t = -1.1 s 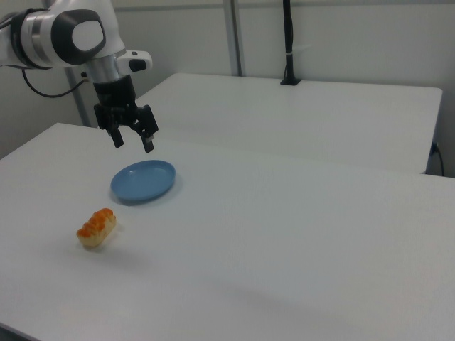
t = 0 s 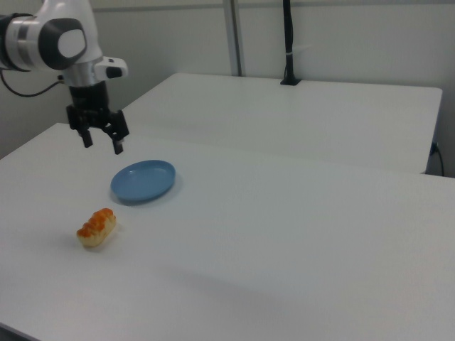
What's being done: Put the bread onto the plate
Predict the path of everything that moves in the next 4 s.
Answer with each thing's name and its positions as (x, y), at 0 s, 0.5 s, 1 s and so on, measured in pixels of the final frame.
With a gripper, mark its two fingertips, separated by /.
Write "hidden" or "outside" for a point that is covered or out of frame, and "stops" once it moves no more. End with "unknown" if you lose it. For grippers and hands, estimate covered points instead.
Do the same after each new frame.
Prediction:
golden bread roll: (97, 227) (97, 227) (97, 227) (106, 208) (118, 183) (130, 159) (139, 161) (148, 171) (153, 176)
gripper: (120, 153)/(92, 147) (103, 184)/(75, 180) (114, 235)/(87, 232) (103, 223)/(95, 222) (90, 179)/(81, 178) (135, 158)/(126, 156) (153, 176)/(137, 173) (153, 167)/(131, 162) (143, 139)/(119, 133)

